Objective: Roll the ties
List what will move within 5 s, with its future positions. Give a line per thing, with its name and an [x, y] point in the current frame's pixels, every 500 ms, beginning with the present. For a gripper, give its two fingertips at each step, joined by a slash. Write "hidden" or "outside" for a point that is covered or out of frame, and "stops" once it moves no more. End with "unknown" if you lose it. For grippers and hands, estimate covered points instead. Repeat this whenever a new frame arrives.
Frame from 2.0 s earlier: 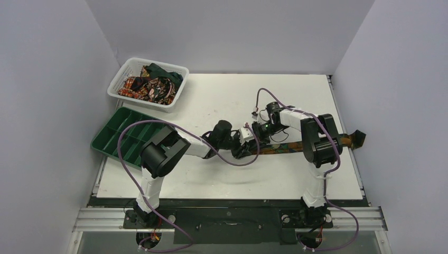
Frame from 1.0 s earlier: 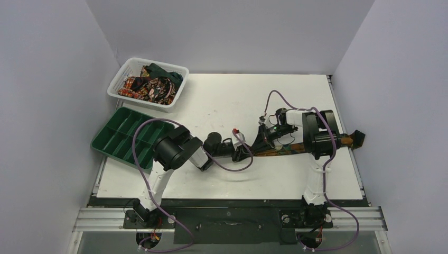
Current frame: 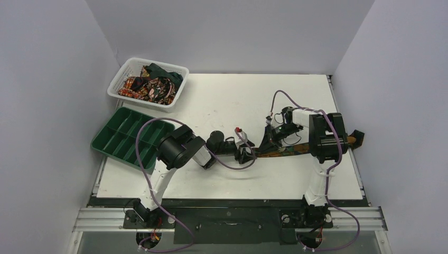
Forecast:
robot's left gripper: [255, 146]/[257, 157] [254, 151]/[255, 154] [249, 150]/[250, 153] [248, 147]/[250, 155] [233, 141]/[240, 157] [242, 137]/[249, 154] [251, 145]/[256, 161] [252, 150]/[254, 155] [249, 150]/[250, 155] [249, 149]/[250, 154] [250, 144]/[253, 158]
robot's right gripper: [259, 152]/[260, 153] [257, 150]/[260, 152] [248, 145]/[255, 147] [250, 148]/[251, 149] [257, 150]/[258, 150] [260, 151]/[261, 151] [257, 152]/[258, 152] [255, 153]/[256, 153] [257, 146]/[263, 147] [252, 150]/[253, 150] [258, 152]/[259, 153]

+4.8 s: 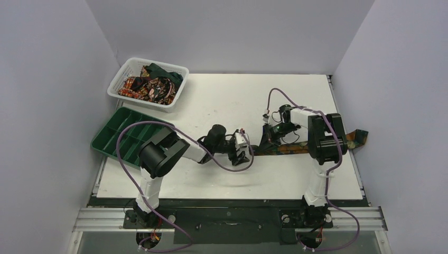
orange and green patterned tie: [311, 147] [309, 146] [307, 146] [305, 146] [302, 147] [300, 147] stops
robot's left gripper: [247, 146]/[250, 160] [254, 146]/[256, 157] [251, 151]/[252, 156] [252, 150]/[253, 155] [253, 146]/[256, 159] [257, 149]/[258, 154] [253, 149]/[255, 155] [250, 145]/[253, 157] [257, 149]/[259, 155] [253, 149]/[254, 155] [250, 146]/[253, 158]
robot's right gripper: [257, 151]/[258, 152] [257, 153]/[258, 153] [254, 149]/[261, 151] [252, 148]/[253, 148] [258, 149]/[259, 149] [257, 148]/[262, 149] [250, 151]/[254, 152] [255, 151]/[257, 152] [256, 150]/[261, 153] [247, 147]/[254, 148] [252, 150]/[254, 150]

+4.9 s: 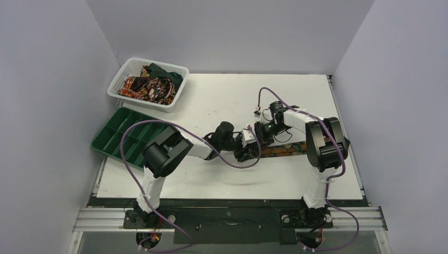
robot's left gripper: [251, 147]/[254, 157] [253, 145]/[256, 158] [255, 152]/[256, 157] [254, 151]/[255, 157] [252, 144]/[255, 161] [261, 149]/[262, 163] [259, 153]/[260, 158] [259, 153]/[260, 158] [257, 148]/[259, 162] [265, 152]/[266, 157] [256, 150]/[257, 156]
robot's right gripper: [251, 150]/[253, 150] [259, 153]/[261, 153] [258, 152]/[263, 154] [255, 153]/[257, 153] [264, 159]/[265, 159] [264, 159]/[265, 159] [262, 153]/[270, 155] [260, 151]/[261, 151] [264, 153]/[265, 153] [266, 153]/[268, 153] [258, 145]/[266, 147]

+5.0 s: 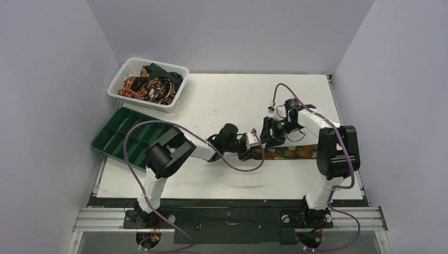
orange and green patterned tie: [296, 152] [296, 152] [298, 152] [297, 151] [296, 149] [292, 147] [291, 147] [292, 147] [291, 147] [287, 147] [286, 148]
robot's left gripper: [256, 150]/[257, 156] [256, 150]/[257, 156] [253, 147]/[256, 162] [260, 146]/[263, 162] [262, 152]/[263, 157] [258, 151]/[260, 156] [259, 151]/[261, 156] [259, 148]/[261, 160] [263, 144]/[267, 157] [265, 147]/[267, 153] [263, 147]/[264, 154]
robot's right gripper: [258, 145]/[265, 147] [256, 151]/[260, 152] [265, 153]/[266, 154] [269, 156]/[270, 156] [263, 156]/[264, 156] [265, 143]/[273, 146] [260, 149]/[263, 150] [265, 149]/[267, 150] [270, 149]/[271, 149] [268, 148]/[272, 149] [260, 145]/[266, 147]

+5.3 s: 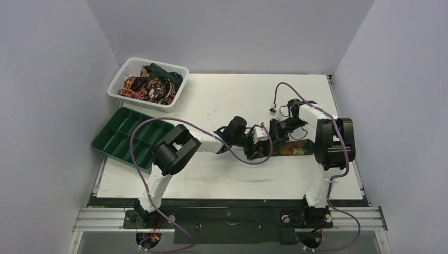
orange and green patterned tie: [285, 148] [283, 149] [282, 149] [280, 149] [280, 150] [282, 150] [282, 152] [278, 155] [274, 155] [271, 150] [271, 149]
robot's left gripper: [261, 144]/[263, 156] [264, 143]/[267, 155] [269, 146]/[271, 152] [264, 148]/[266, 154] [264, 147]/[266, 155] [263, 145]/[266, 159] [264, 144]/[267, 161] [266, 148]/[267, 165] [263, 151]/[264, 156] [259, 147]/[261, 152] [260, 147]/[261, 152]
robot's right gripper: [266, 147]/[267, 148] [273, 147]/[275, 148] [274, 148]/[275, 148] [270, 140]/[280, 142] [264, 148]/[268, 150] [272, 152]/[274, 152] [274, 155]/[275, 155] [269, 162]/[271, 162] [271, 157]/[275, 158] [268, 154]/[270, 154] [268, 154]/[270, 154]

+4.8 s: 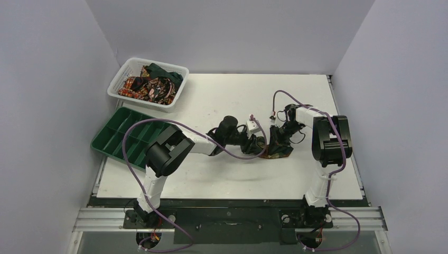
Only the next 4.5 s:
robot's left gripper: [261, 145]/[262, 149] [260, 150]/[261, 155] [260, 150]/[262, 155] [259, 148]/[262, 158] [261, 143]/[265, 157] [265, 144]/[269, 156] [263, 149]/[265, 156] [263, 150]/[264, 157] [263, 150]/[265, 158] [266, 148]/[268, 161]
robot's right gripper: [268, 154]/[270, 154] [266, 151]/[272, 153] [261, 145]/[268, 147] [266, 149]/[267, 149] [273, 150]/[274, 150] [270, 152]/[271, 152] [269, 144]/[276, 147] [265, 147]/[269, 148] [269, 151]/[270, 151] [277, 155]/[278, 155]

